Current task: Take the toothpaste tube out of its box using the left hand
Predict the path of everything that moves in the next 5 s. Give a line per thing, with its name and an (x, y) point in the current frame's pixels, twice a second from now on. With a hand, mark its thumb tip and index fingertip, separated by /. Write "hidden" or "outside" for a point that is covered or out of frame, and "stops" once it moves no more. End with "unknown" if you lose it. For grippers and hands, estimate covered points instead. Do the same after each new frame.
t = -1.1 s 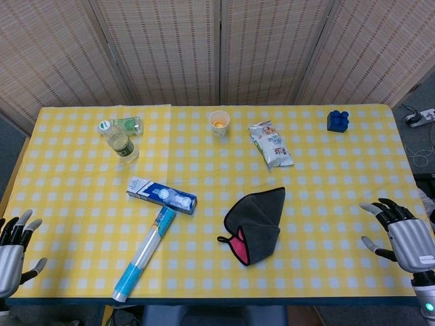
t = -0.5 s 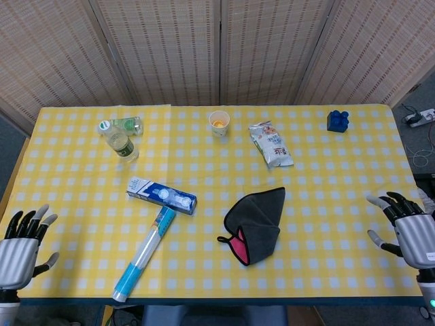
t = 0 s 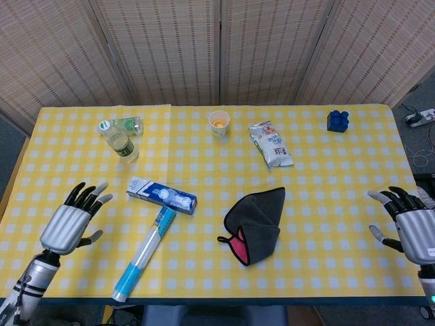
blue and white toothpaste box: (162, 196) (162, 196) (162, 196) (162, 196) (162, 195) (159, 190) (167, 188) (184, 185) (189, 175) (176, 166) (157, 158)
left robot hand: (101, 232)/(111, 196) (150, 221)/(167, 188) (170, 218)/(188, 186) (182, 215)/(198, 187) (185, 212)/(200, 187) (188, 205)/(197, 182) (192, 203)/(202, 181) (201, 198)/(213, 174) (202, 189)/(212, 163) (188, 180)/(198, 153) (170, 173)/(179, 145)
right robot hand: (370, 227)/(368, 192) (369, 227)/(366, 193) (371, 229)/(369, 195) (376, 230)/(374, 196) (378, 231)/(376, 197) (378, 232)/(377, 198) (379, 233)/(378, 199) (380, 234)/(379, 199) (380, 234)/(379, 199) (377, 232)/(376, 198) (374, 231)/(372, 197)

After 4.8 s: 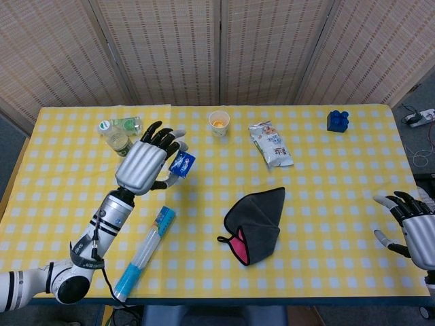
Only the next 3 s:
blue and white toothpaste box: (164, 160) (145, 155) (131, 164) (113, 175) (124, 184) (130, 190) (130, 190)
left robot hand: (177, 175)/(187, 147) (159, 170)/(167, 142) (143, 176)/(153, 151) (124, 185)/(130, 162) (133, 188)/(143, 157) (129, 193)/(138, 155) (116, 196)/(118, 156)

